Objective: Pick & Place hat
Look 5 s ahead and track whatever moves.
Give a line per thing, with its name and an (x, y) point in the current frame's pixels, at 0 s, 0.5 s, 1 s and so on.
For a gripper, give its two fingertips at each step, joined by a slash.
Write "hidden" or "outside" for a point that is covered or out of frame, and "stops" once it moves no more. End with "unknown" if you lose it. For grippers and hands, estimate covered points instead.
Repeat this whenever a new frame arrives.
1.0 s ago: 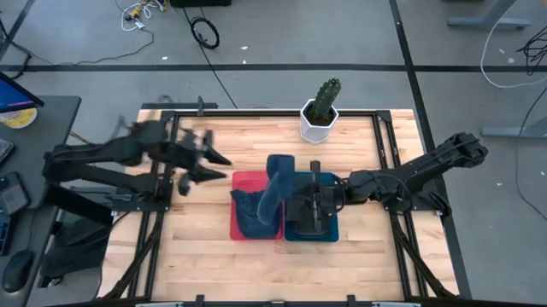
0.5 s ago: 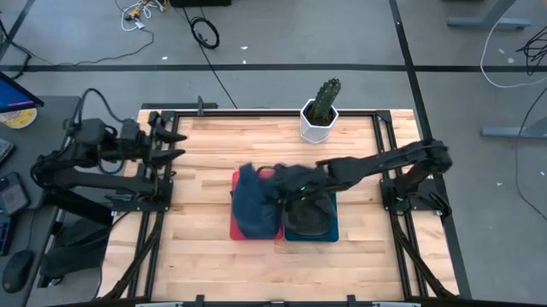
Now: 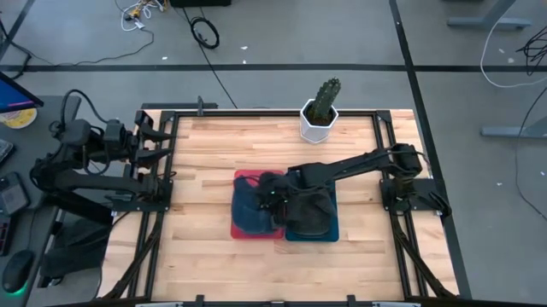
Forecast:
blue denim cap: (256, 206) (261, 203) (254, 203) (254, 203) (256, 200) (261, 204) stops
robot's left gripper: (175, 137)/(174, 150) (176, 137)/(174, 150) (176, 137)/(174, 150) (176, 137)/(174, 150) (176, 137)/(174, 150) (176, 137)/(174, 150) (176, 137)/(174, 150) (176, 137)/(174, 150) (177, 141)/(174, 154) (190, 161)/(188, 172) (213, 178)/(212, 188)
robot's right gripper: (261, 210)/(261, 210) (266, 207)/(266, 207) (254, 205)/(255, 195) (249, 212)/(252, 198) (253, 202)/(254, 201) (261, 210)/(261, 209) (266, 210)/(266, 210) (265, 214)/(265, 214) (263, 195)/(264, 191) (306, 173)/(306, 169) (325, 173)/(326, 169)

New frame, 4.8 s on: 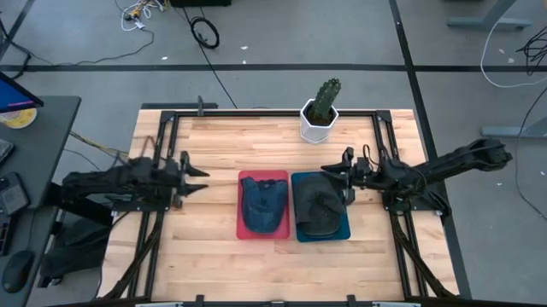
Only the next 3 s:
robot's left gripper: (209, 174)/(207, 184) (213, 177)/(212, 187) (213, 177)/(212, 187) (213, 177)/(212, 187) (214, 184)/(213, 194) stops

